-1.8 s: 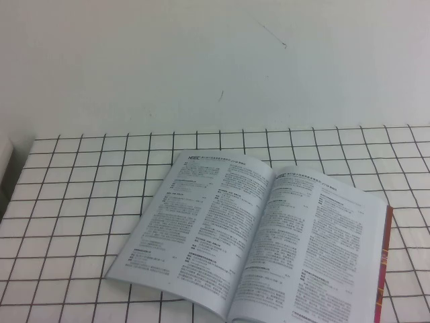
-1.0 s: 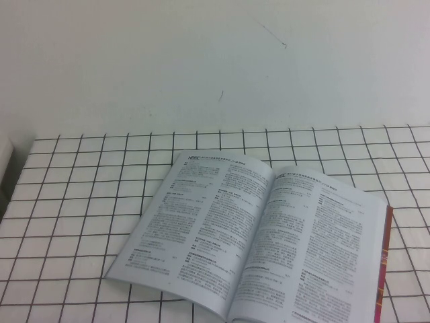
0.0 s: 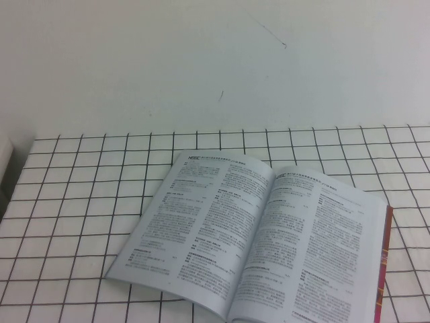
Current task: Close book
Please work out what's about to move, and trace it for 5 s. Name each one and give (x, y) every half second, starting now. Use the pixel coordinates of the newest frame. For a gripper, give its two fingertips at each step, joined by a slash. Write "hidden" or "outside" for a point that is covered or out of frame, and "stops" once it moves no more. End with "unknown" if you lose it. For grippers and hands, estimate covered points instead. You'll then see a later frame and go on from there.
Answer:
white catalogue book: (259, 242) (259, 242) (259, 242) (259, 242) (259, 243) (261, 244) (265, 244) (281, 244) (297, 245) (311, 248) (320, 255)
left gripper: outside outside outside outside (159, 209)/(157, 219) (158, 197)/(156, 208) (171, 197)/(170, 205) (200, 204)/(199, 212) (230, 211)/(228, 219) (230, 202)/(230, 213) (188, 169)/(189, 186)
right gripper: outside outside outside outside (304, 237)/(309, 247) (282, 262)/(288, 270) (283, 262)/(289, 271) (285, 261)/(291, 271) (288, 260)/(294, 272) (290, 260)/(295, 272) outside

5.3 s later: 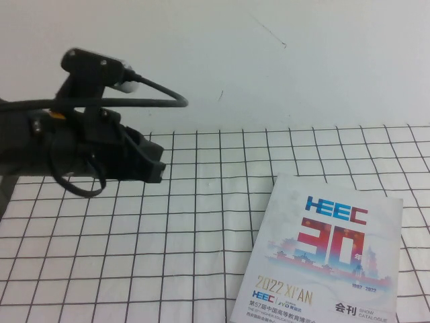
left gripper: (163, 149)/(164, 170) (68, 187)/(71, 242) (19, 261)/(29, 266) (18, 267)/(27, 273) (12, 268)/(21, 274) outside outside outside outside outside outside

